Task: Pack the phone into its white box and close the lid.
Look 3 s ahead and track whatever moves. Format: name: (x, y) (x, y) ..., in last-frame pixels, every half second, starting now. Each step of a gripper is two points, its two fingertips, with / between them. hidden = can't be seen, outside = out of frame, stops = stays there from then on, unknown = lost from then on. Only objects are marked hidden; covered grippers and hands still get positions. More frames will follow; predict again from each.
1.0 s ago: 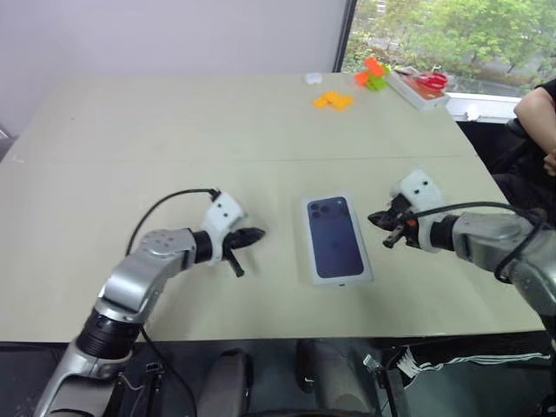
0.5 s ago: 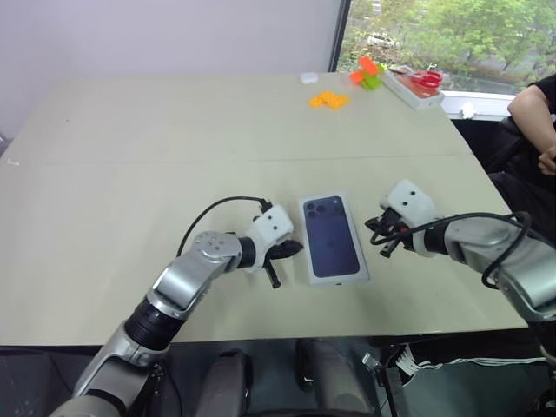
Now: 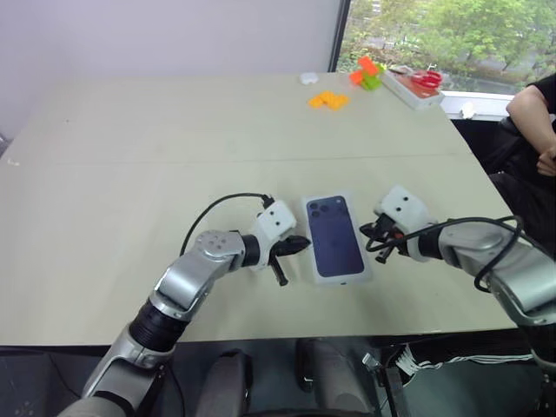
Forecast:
left gripper: (311, 242)/(309, 244) (300, 236)/(298, 239) (309, 247)/(308, 249) (315, 242)/(314, 244) (314, 243)/(313, 246) (310, 196)/(308, 199) (325, 216)/(323, 219)
right gripper: (359, 228)/(361, 231) (360, 232)/(361, 235) (361, 230)/(363, 233) (365, 229)/(367, 232) (365, 234)/(367, 236) (363, 248)/(365, 250) (350, 266)/(352, 268)

